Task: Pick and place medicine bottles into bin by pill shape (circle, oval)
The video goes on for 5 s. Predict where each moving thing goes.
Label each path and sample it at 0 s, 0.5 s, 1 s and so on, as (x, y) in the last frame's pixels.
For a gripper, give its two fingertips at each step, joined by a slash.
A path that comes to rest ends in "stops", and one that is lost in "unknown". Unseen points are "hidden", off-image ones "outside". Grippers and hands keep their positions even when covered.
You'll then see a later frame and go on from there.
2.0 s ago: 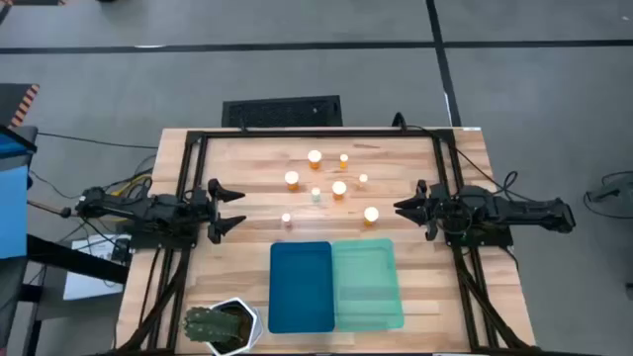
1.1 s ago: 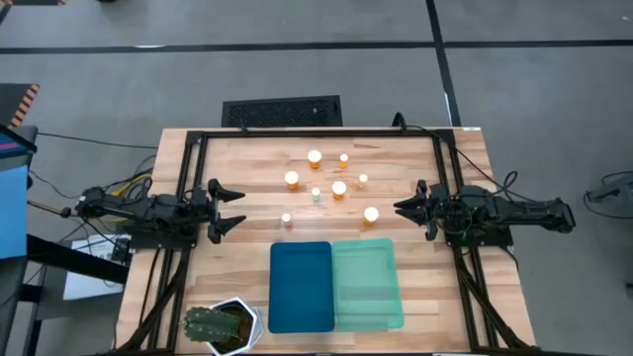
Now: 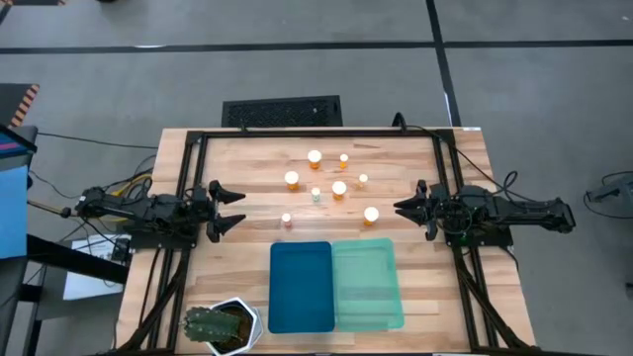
robot's left gripper: (246, 197)/(246, 216) (244, 192)/(244, 198) (240, 185)/(241, 187) (239, 183)/(240, 185) (225, 167)/(212, 166) (248, 161)/(254, 168) (279, 197)/(290, 218) (285, 201)/(292, 222) (287, 201)/(293, 222) (282, 205)/(287, 225) (285, 206)/(290, 226)
robot's right gripper: (396, 211)/(395, 206) (396, 212)/(395, 206) (396, 211)/(395, 207) (396, 209)/(395, 207) (409, 189)/(406, 186) (419, 176)/(418, 170) (417, 180)/(415, 173) (413, 184)/(413, 177) stops

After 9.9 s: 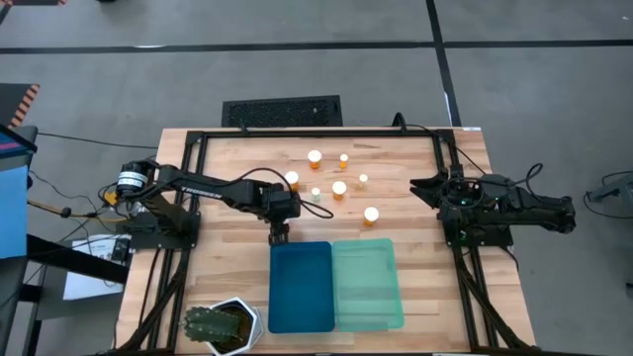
small pink medicine bottle: (287, 221) (287, 221) (287, 221) (290, 220) (307, 218) hidden hidden hidden hidden hidden hidden
robot's left gripper: (287, 214)/(288, 227) (287, 214)/(288, 226) (287, 217)/(287, 224) (290, 214)/(291, 221) (307, 208)/(308, 216) (308, 238)/(310, 248) (317, 275)/(318, 283) (318, 291)/(319, 299) (319, 289)/(319, 297) (321, 287)/(321, 296) (325, 282)/(325, 300)

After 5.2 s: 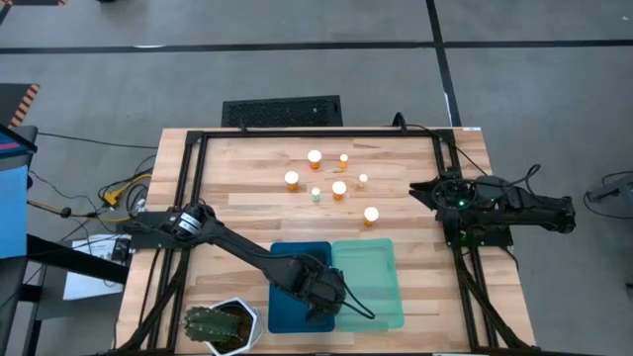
robot's left gripper: (327, 278)/(327, 297) (354, 216)/(355, 234) (372, 190)/(372, 210) (380, 202)/(377, 222) (379, 203)/(376, 223) (377, 206)/(373, 225) (375, 207)/(372, 223) (374, 208)/(372, 220) (379, 197)/(378, 210) (379, 220)/(378, 235) (378, 268)/(375, 284)

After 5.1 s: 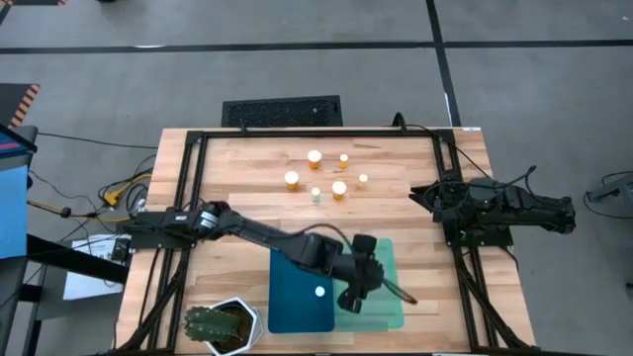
robot's left gripper: (378, 273)/(375, 289) (364, 291)/(360, 306) (359, 302)/(355, 317) (358, 297)/(353, 316) (370, 285)/(365, 308) (348, 185)/(351, 208) (334, 179)/(338, 197) (321, 179)/(325, 196) (320, 179)/(323, 197) (318, 181)/(321, 199) (316, 186)/(318, 199)

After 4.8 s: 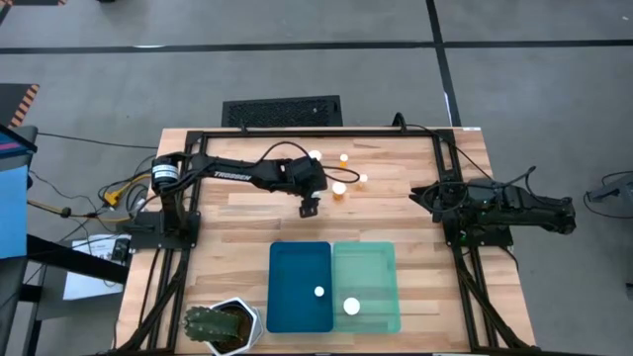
small green medicine bottle: (315, 195) (315, 195) (315, 195) (318, 192) (323, 198) (297, 243) (302, 247) (308, 257) (309, 263) (307, 264) hidden
robot's left gripper: (318, 183)/(319, 198) (316, 186)/(318, 199) (317, 189)/(318, 197) (319, 188)/(320, 195) (323, 195)/(324, 203) (295, 236)/(297, 244) (304, 242)/(305, 250) (310, 254)/(310, 261) (307, 255)/(307, 262) (308, 254)/(308, 262) (309, 249)/(309, 264)

